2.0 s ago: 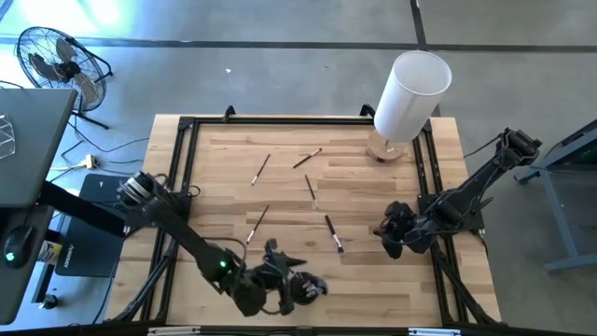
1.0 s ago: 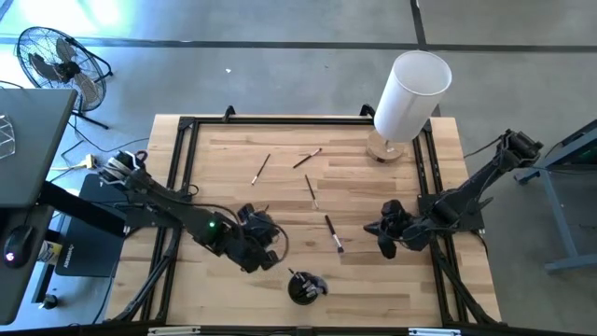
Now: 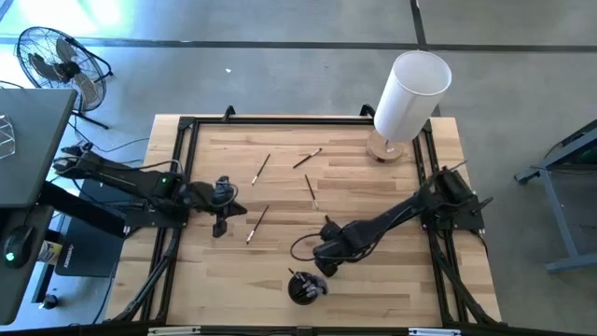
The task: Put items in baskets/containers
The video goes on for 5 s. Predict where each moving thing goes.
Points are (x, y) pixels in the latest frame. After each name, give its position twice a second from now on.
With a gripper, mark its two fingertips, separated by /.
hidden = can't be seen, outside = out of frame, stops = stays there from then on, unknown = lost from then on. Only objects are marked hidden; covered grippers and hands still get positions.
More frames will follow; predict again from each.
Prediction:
thick black and white marker: hidden hidden hidden hidden (314, 192) (315, 194) (313, 198) (308, 203) (292, 200) (279, 222) (293, 264)
robot's left gripper: (247, 211)/(247, 211) (247, 209)/(247, 209) (256, 204)/(256, 207) (278, 182)/(278, 191) (303, 172)/(301, 178) (319, 179)/(315, 183) (320, 186)/(318, 187) (316, 191)/(314, 192) (294, 194)/(293, 197) (284, 222)/(284, 225) (303, 266)/(303, 269)
robot's right gripper: (337, 252)/(341, 248) (344, 252)/(349, 248) (340, 236)/(340, 236) (328, 213)/(329, 212) (319, 213)/(319, 213) (320, 216)/(320, 216) (320, 217)/(320, 217) (316, 210)/(317, 208) (338, 222)/(342, 218) (365, 261)/(365, 260) (372, 287)/(372, 287)

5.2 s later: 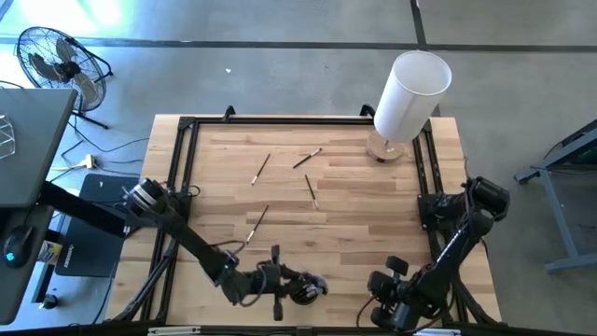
thin black and white pen: (312, 191) (312, 191) (312, 191) (312, 191) (312, 191) hidden (312, 191) (312, 191) hidden (288, 191) (284, 195)
robot's left gripper: (311, 277)/(311, 280) (313, 281)/(314, 287) (308, 261)/(309, 267) (271, 227)/(272, 227) (249, 212)/(249, 212) (251, 207)/(251, 207) (251, 207)/(251, 207) (251, 207)/(251, 207) (253, 203)/(253, 205) (274, 193)/(272, 202) (291, 194)/(287, 201)
robot's right gripper: (374, 289)/(374, 289) (377, 295)/(377, 295) (372, 289)/(372, 289) (340, 259)/(340, 258) (311, 212)/(311, 212) (321, 200)/(321, 200) (318, 208)/(322, 206) (323, 208)/(324, 208) (316, 211)/(316, 211) (301, 210)/(301, 210) (291, 213)/(291, 213)

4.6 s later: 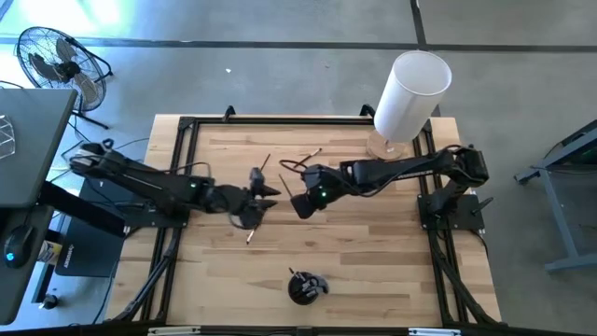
thin black and white pen: (288, 191) (283, 196) (286, 213) (289, 230) hidden hidden (301, 287) stops
robot's left gripper: (280, 192)/(278, 201) (291, 193)/(287, 200) (288, 199)/(288, 200) (290, 224)/(290, 224) (304, 261)/(304, 262) (317, 280)/(318, 283) (318, 271)/(319, 277) (290, 232)/(290, 232) (259, 208)/(259, 208) (259, 201)/(259, 201) (264, 189)/(265, 192)
robot's right gripper: (298, 209)/(298, 209) (291, 214)/(291, 214) (290, 218)/(291, 217) (336, 235)/(341, 228) (360, 270)/(363, 266) (361, 275)/(362, 274) (362, 276)/(363, 275) (351, 257)/(352, 256) (325, 224)/(325, 224) (307, 190)/(307, 190) (329, 216)/(329, 216)

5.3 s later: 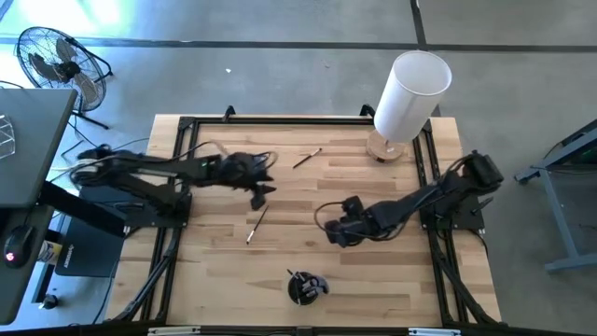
black pen with silver end: (307, 158) (307, 158) hidden hidden hidden hidden hidden hidden hidden (322, 162) (348, 175)
robot's left gripper: (273, 180)/(276, 188) (294, 160)/(300, 169) (296, 162)/(302, 169) (297, 170)/(298, 170) (298, 181)/(299, 181) (295, 165)/(300, 168) (293, 159)/(302, 162) (292, 165)/(300, 167) (294, 166)/(295, 166) (295, 189)/(295, 189) (281, 211)/(281, 211)
robot's right gripper: (342, 222)/(342, 222) (357, 212)/(357, 212) (361, 208)/(361, 208) (362, 207)/(362, 207) (362, 205)/(362, 205) (362, 205)/(362, 205) (363, 206)/(363, 206) (363, 209)/(363, 209) (363, 209)/(363, 209) (363, 206)/(363, 206) (357, 205)/(357, 205)

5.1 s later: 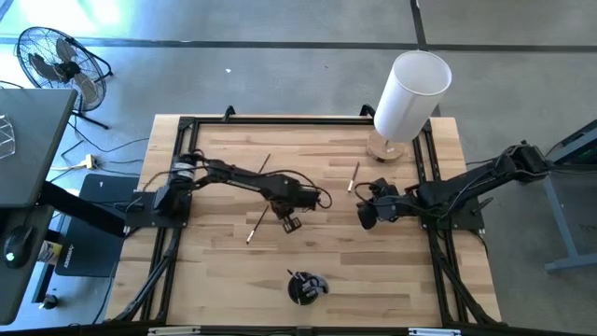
black pen with silver end: (354, 177) (368, 180) (370, 181) (372, 181) (373, 181) (374, 181) hidden hidden hidden hidden hidden
robot's left gripper: (280, 213)/(280, 213) (268, 210)/(268, 210) (265, 208)/(265, 208) (268, 208)/(268, 208) (270, 209)/(270, 209) (270, 210)/(270, 210) (272, 210)/(272, 210) (272, 210)/(272, 210) (272, 210)/(272, 210) (272, 212)/(272, 212) (279, 211)/(279, 211)
robot's right gripper: (357, 206)/(357, 206) (371, 213)/(371, 213) (369, 203)/(377, 203) (371, 201)/(377, 201) (368, 198)/(372, 198) (365, 200)/(370, 200) (354, 202)/(360, 201) (356, 200)/(361, 200) (357, 223)/(362, 222) (366, 213)/(370, 208) (366, 192)/(366, 188)

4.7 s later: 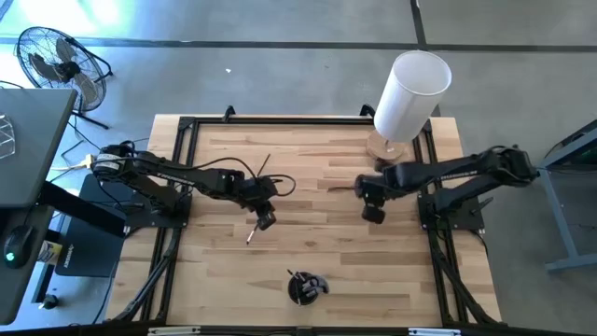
black pen with silver end: hidden hidden hidden hidden hidden (329, 231) (312, 264) (301, 286) stops
robot's left gripper: (274, 210)/(274, 210) (280, 210)/(280, 210) (280, 209)/(280, 209) (280, 213)/(280, 213) (274, 210)/(274, 210) (268, 210)/(268, 210) (265, 227)/(265, 227) (257, 244)/(257, 244) (255, 249)/(255, 249) (255, 239)/(255, 240) (237, 191)/(244, 198)
robot's right gripper: (369, 197)/(370, 192) (365, 197)/(363, 191) (361, 198)/(359, 194) (363, 199)/(363, 199) (343, 201)/(343, 201) (326, 224)/(326, 224) (302, 268)/(302, 268) (291, 281)/(291, 281) (293, 288)/(294, 282) (316, 270)/(320, 260) (343, 242)/(348, 238)

